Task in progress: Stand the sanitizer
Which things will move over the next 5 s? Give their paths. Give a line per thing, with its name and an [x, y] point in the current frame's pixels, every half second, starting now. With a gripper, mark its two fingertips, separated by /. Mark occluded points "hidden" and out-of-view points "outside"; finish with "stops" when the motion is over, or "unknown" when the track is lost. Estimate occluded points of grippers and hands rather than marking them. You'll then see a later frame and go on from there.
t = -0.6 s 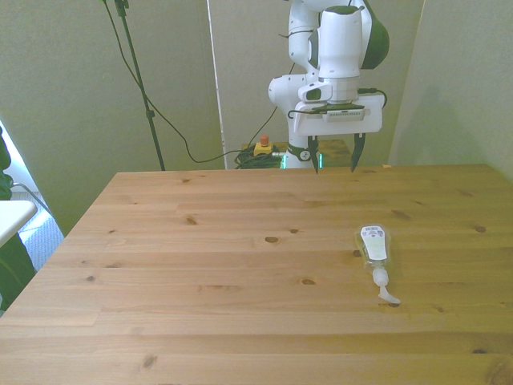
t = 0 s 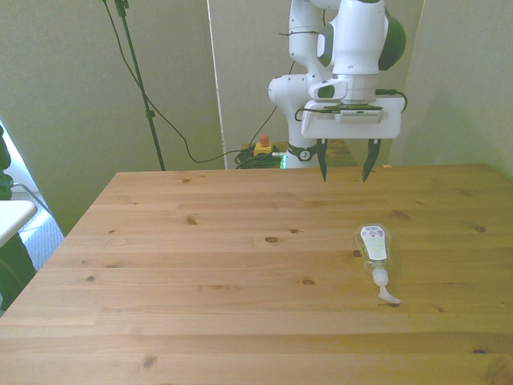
clear sanitizer pump bottle: [375, 255] [375, 255] [375, 255] [375, 255] [376, 254] [370, 251] [356, 244] [341, 242] [321, 248] [311, 256] [313, 261]
robot gripper: [325, 182]/[363, 181] [340, 230]/[383, 232] [356, 278]/[403, 283] [360, 289]/[400, 294] [362, 291]/[391, 294] [358, 285]/[380, 287] [348, 268]/[365, 269] [331, 249]/[347, 251] [308, 228]/[322, 236] [300, 228]/[311, 237] [301, 233]/[313, 241]

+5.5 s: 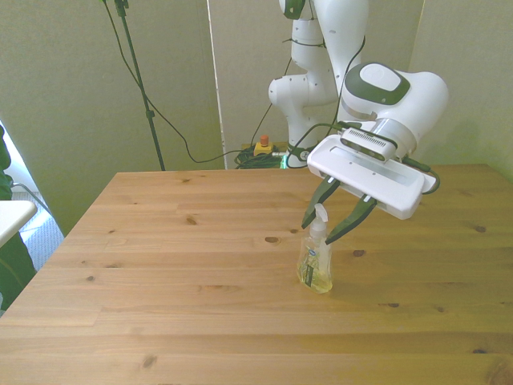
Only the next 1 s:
robot gripper: [303, 229]/[326, 244] [317, 227]/[357, 245] [336, 211]/[379, 221]

